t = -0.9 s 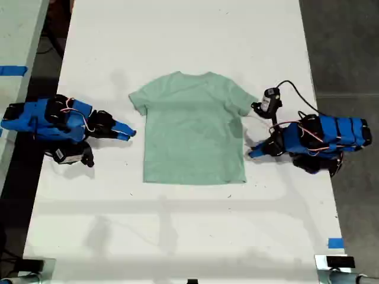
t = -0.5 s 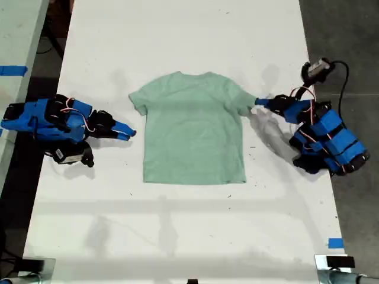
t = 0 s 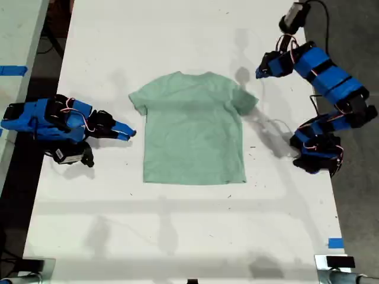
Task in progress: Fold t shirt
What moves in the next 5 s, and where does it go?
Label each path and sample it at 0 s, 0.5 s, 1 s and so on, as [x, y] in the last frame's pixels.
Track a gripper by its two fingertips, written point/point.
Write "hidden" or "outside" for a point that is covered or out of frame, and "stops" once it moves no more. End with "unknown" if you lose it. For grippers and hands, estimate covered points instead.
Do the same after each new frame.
robot's left gripper: [131, 140]/[133, 138] [131, 140]/[133, 138] [131, 140]/[133, 138] [131, 140]/[133, 138] [131, 140]/[133, 138] [131, 140]/[133, 138] [131, 140]/[133, 138] [131, 140]/[133, 138] [132, 123]/[133, 121] [132, 115]/[135, 111] [131, 116]/[131, 116]
robot's right gripper: [263, 72]/[262, 72] [268, 102]/[255, 97] [260, 102]/[258, 102] [244, 89]/[242, 89] [207, 112]/[203, 113] [228, 97]/[215, 95] [255, 144]/[254, 143] stops

